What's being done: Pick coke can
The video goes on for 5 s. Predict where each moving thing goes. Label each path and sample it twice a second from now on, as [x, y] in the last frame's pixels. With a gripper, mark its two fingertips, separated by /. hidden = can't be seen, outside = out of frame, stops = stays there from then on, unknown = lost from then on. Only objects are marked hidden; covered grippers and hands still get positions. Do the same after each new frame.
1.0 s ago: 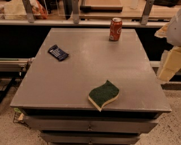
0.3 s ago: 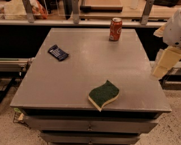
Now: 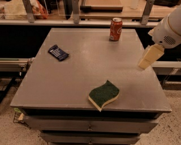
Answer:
red coke can: [116, 29] [116, 29] [116, 29] [116, 29] [116, 29] [116, 29] [116, 29] [116, 30] [115, 30] [118, 27] [123, 22]
robot gripper with yellow fingers: [139, 69]/[139, 63] [125, 58]/[126, 53] [119, 52]/[121, 49] [116, 48]/[118, 44] [109, 39]/[111, 36] [107, 36]/[110, 32] [105, 34]/[110, 30] [105, 32]/[111, 28] [109, 30]/[113, 28] [111, 28]/[115, 25] [116, 24]/[119, 21]

